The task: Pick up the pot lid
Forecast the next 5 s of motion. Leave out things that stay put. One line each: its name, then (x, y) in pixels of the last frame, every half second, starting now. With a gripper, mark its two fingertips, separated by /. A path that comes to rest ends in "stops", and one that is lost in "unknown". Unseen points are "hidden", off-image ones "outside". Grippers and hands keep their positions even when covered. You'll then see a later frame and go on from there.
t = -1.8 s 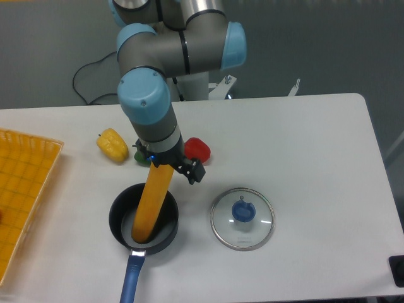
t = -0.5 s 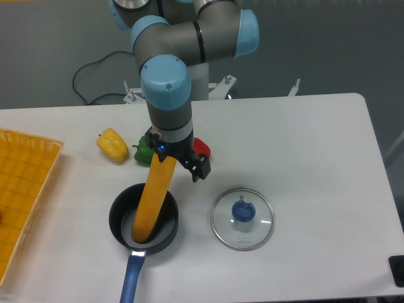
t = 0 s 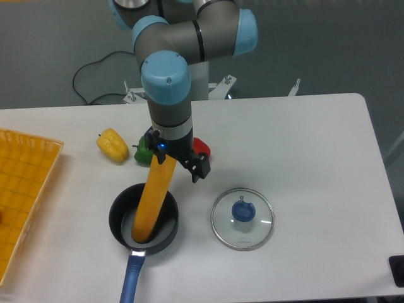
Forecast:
gripper: (194, 179)/(163, 162) (196, 178)/(164, 163) (202, 177)/(167, 166) (216, 177)/(180, 167) (234, 181)/(198, 173) (243, 194)/(207, 186) (251, 203)/(216, 194) (262, 212)/(227, 203) (267, 212)/(232, 204) (264, 218)/(230, 210) (260, 218)/(227, 210)

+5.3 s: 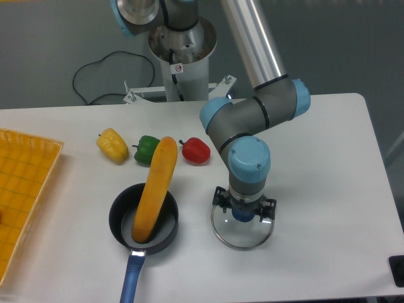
glass lid with blue knob: (242, 218) (242, 218) (242, 218) (242, 218) (242, 218) (242, 218) (242, 218) (241, 218) (242, 219) (243, 216) (244, 210)
gripper: (260, 218)/(227, 210) (259, 219)/(226, 210) (259, 219)/(226, 210) (260, 219)/(227, 211) (259, 218)/(226, 209) (259, 218)/(226, 209) (258, 217)/(227, 208) (254, 217)/(230, 210) (253, 217)/(231, 211) (254, 217)/(234, 211) (254, 209)/(233, 201)

